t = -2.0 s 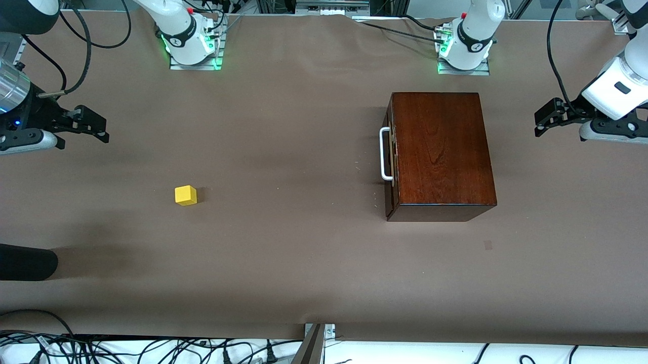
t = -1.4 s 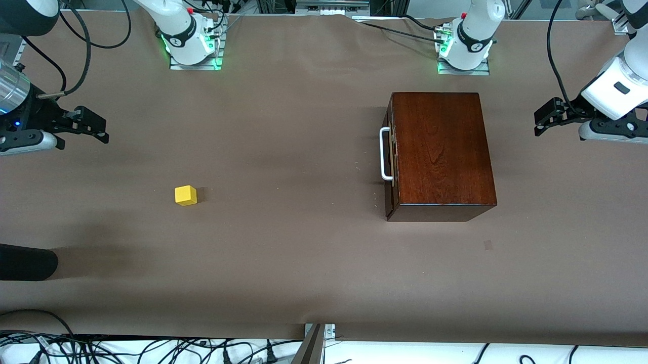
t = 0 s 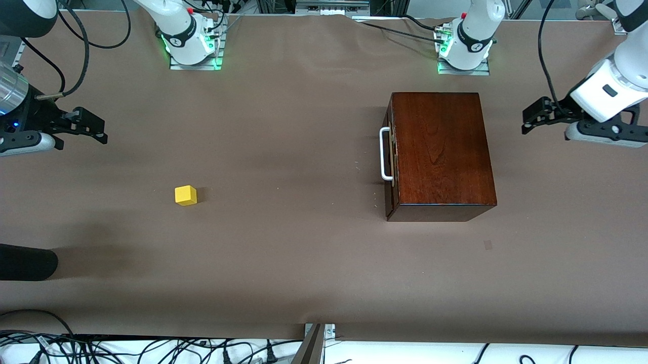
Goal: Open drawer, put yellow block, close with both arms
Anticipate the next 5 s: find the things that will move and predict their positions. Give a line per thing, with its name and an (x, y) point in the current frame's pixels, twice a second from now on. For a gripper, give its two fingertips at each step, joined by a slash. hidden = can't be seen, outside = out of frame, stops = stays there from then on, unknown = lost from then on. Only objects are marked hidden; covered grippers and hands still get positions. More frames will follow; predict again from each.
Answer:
wooden drawer with white handle: (430, 155) (430, 155) (430, 155) (430, 155) (430, 155) (430, 155) (430, 155) (430, 155) (422, 155) (411, 155) (400, 155)
robot's left gripper: (524, 130)/(564, 135) (489, 131)/(528, 139) (415, 134)/(453, 140) (365, 131)/(399, 136) (365, 140)/(396, 141) (358, 144)/(388, 143) (358, 151)/(386, 150) (356, 153)/(383, 152) (348, 154)/(376, 153) (337, 155)/(365, 153) (323, 154)/(351, 153)
robot's right gripper: (64, 146)/(104, 141) (64, 146)/(104, 141) (64, 146)/(104, 141) (63, 146)/(103, 141) (63, 146)/(103, 141) (63, 146)/(103, 141) (63, 146)/(103, 141) (70, 151)/(110, 145) (84, 162)/(121, 157) (111, 178)/(145, 173) (139, 194)/(170, 188)

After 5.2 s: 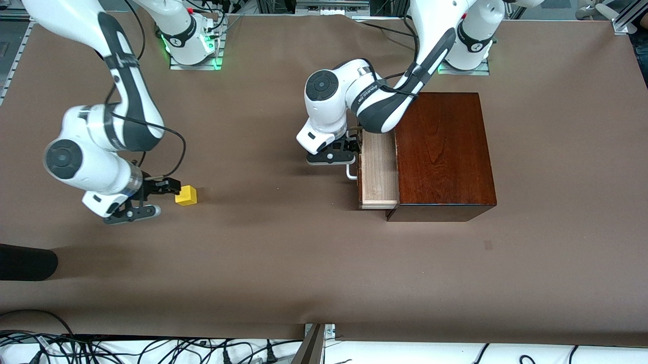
yellow block: (185, 195) (185, 195) (185, 195) (185, 195) (188, 195) (199, 195) hidden (372, 115) (376, 114) (373, 123) (370, 132)
robot's left gripper: (320, 154)/(348, 153) (315, 151)/(344, 150) (350, 133)/(384, 131) (448, 143)/(488, 148) (521, 146)/(562, 152) (545, 126)/(588, 131) (540, 129)/(583, 136) stops
robot's right gripper: (146, 197)/(176, 192) (161, 199)/(188, 194) (165, 198)/(192, 193) (171, 198)/(193, 195) (178, 199)/(193, 197) (200, 194)/(217, 187) (291, 160)/(305, 147) (368, 122)/(374, 107) (374, 123)/(376, 109) (371, 134)/(371, 120) (371, 141)/(370, 127)

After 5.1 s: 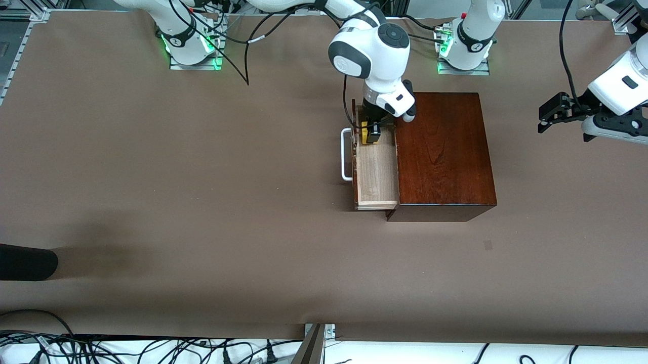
wooden drawer with white handle: (392, 155) (392, 155) (392, 155) (392, 155) (392, 155) (392, 155) (392, 155) (394, 155) (397, 155) (405, 155) (423, 155)
robot's left gripper: (541, 129)/(583, 137) (540, 129)/(583, 137) (540, 129)/(583, 137) (540, 129)/(583, 137) (528, 125)/(570, 134) (438, 86)/(468, 108) (359, 105)/(373, 134) (327, 132)/(329, 161) (337, 143)/(335, 170) (350, 142)/(349, 169) (374, 142)/(375, 170)
robot's right gripper: (370, 142)/(369, 128) (367, 145)/(367, 132) (369, 150)/(368, 130) (372, 146)/(374, 122) (260, 190)/(287, 159) (137, 181)/(178, 153) (79, 143)/(120, 124) (85, 132)/(126, 122) (81, 125)/(122, 116) (79, 127)/(120, 119) (69, 131)/(111, 124)

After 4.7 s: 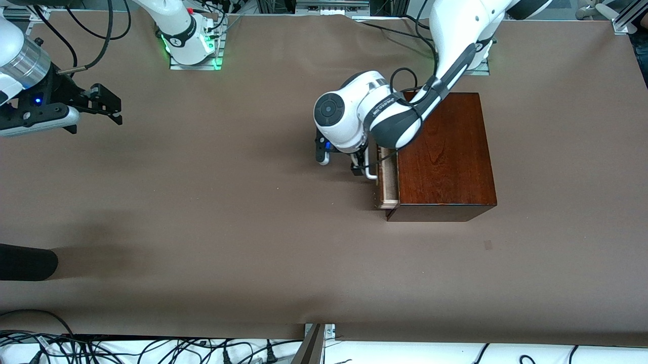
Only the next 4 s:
wooden drawer with white handle: (416, 155) (428, 155) stops
robot's left gripper: (362, 141)/(362, 168) (382, 141)/(384, 170) (387, 141)/(390, 170) (388, 141)/(393, 169) (371, 122)/(383, 150) (425, 131)/(455, 154) (496, 147)/(540, 161) (536, 141)/(578, 141) (526, 136)/(565, 135)

